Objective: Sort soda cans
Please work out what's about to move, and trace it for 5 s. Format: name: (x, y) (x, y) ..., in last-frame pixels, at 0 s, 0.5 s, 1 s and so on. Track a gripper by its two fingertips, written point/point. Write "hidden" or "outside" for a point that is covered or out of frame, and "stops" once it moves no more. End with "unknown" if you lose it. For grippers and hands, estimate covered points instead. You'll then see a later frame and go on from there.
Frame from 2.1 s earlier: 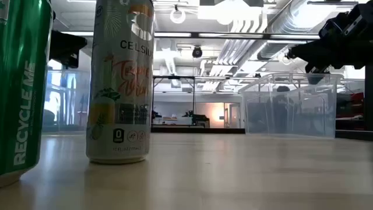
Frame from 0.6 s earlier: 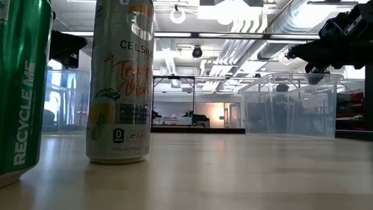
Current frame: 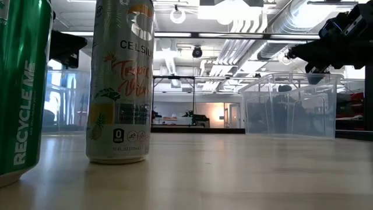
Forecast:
green soda can: (10, 88) (10, 88) (10, 88) (10, 88) (10, 88) (10, 88) (10, 88) (10, 88) (10, 88) (10, 88) (18, 88)
robot's left gripper: (87, 39)/(87, 39) (87, 39)/(87, 39) (87, 39)/(87, 39) (96, 48)/(96, 48) outside (101, 9)/(101, 9) (82, 45)/(88, 40) (32, 2)/outside outside outside outside
robot's right gripper: (290, 54)/(290, 54) (287, 57)/(287, 57) outside outside outside (209, 6)/(209, 6) (214, 21)/(214, 21) (218, 27)/(218, 27) (220, 34)/(220, 34) stops

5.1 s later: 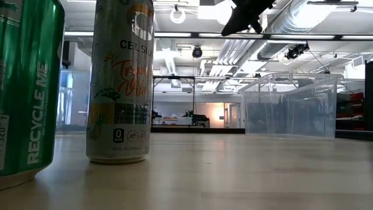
clear plastic bin: hidden hidden (159, 25) (159, 77) (149, 97) stops
robot's left gripper: outside outside (142, 13)/(142, 12) (166, 59)/(166, 59) (174, 77)/(174, 77) (164, 67)/(164, 69) (142, 64)/(149, 61) (132, 82)/(140, 81) (137, 84)/(145, 81) (133, 81)/(140, 77) (138, 79)/(145, 76)
robot's right gripper: (222, 35)/(222, 35) (221, 34)/(221, 34) outside (223, 3)/(223, 3) (224, 4)/(224, 4) (224, 4)/(224, 4) (223, 3)/(223, 3) (220, 7)/(221, 7) (214, 16)/(214, 16) stops

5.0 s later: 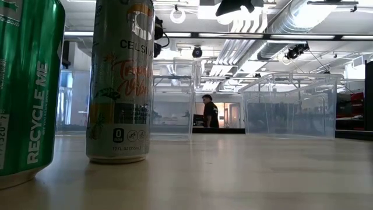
robot's left gripper: (138, 79)/(145, 76) (135, 79)/(142, 78) (133, 80)/(141, 78) (134, 80)/(141, 77) (132, 82)/(143, 80) (132, 83)/(143, 82) (132, 82)/(142, 80) (130, 89)/(141, 87) (133, 88)/(140, 87) (138, 45)/(146, 42) (97, 13)/(107, 9)

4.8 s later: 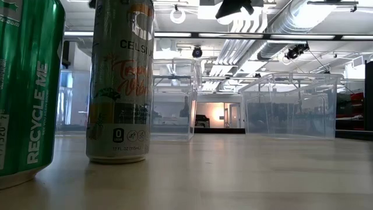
robot's left gripper: (111, 20)/(119, 15) (76, 41)/(88, 41) (81, 78)/(92, 78) (77, 78)/(93, 78) (102, 54)/(116, 52) (123, 78)/(134, 77) (116, 89)/(128, 89) (116, 98)/(128, 98) (115, 102)/(125, 102) (121, 71)/(132, 70) (148, 26)/(156, 15)
robot's right gripper: (215, 17)/(215, 17) (214, 18)/(214, 18) (210, 24)/(210, 24) (207, 24)/(207, 24) (206, 23)/(206, 23) (206, 24)/(206, 24) (208, 28)/(208, 28) (208, 28)/(208, 28) (208, 28)/(208, 28) (211, 30)/(211, 30) (211, 29)/(211, 29)

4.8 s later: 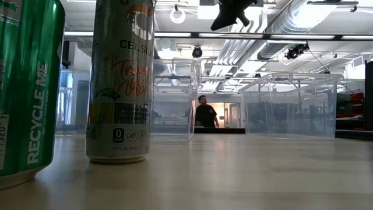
clear plastic bin: (152, 100) (149, 102) (147, 104) (144, 105) (140, 105) stops
robot's left gripper: (140, 43)/(149, 36) (151, 45)/(159, 39) (141, 72)/(147, 72) (140, 78)/(147, 77) (135, 98)/(142, 100) (133, 97)/(143, 97) (134, 56)/(144, 53) (118, 30)/(114, 1) (60, 31)/outside (49, 9)/outside outside
robot's right gripper: (211, 29)/(211, 29) (211, 30)/(211, 30) (212, 31)/(213, 31) (213, 31)/(213, 31) (212, 31)/(212, 31) (213, 31)/(213, 31) (213, 31)/(213, 31) (213, 31)/(213, 31) (209, 29)/(209, 29) (198, 1)/(199, 2) outside

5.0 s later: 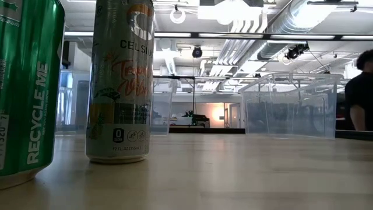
green soda can: (20, 89) (33, 87) (46, 86) (55, 81) (10, 15) (70, 5) (147, 1) (173, 6) (188, 13) (195, 15) (189, 13)
robot's left gripper: outside outside (71, 133)/(27, 139) (88, 135)/(70, 121) (2, 29)/outside (78, 36)/(70, 18) (156, 8)/outside (183, 25)/(188, 12) (191, 31)/(197, 22) (193, 30)/(199, 21) (185, 30)/(191, 24)

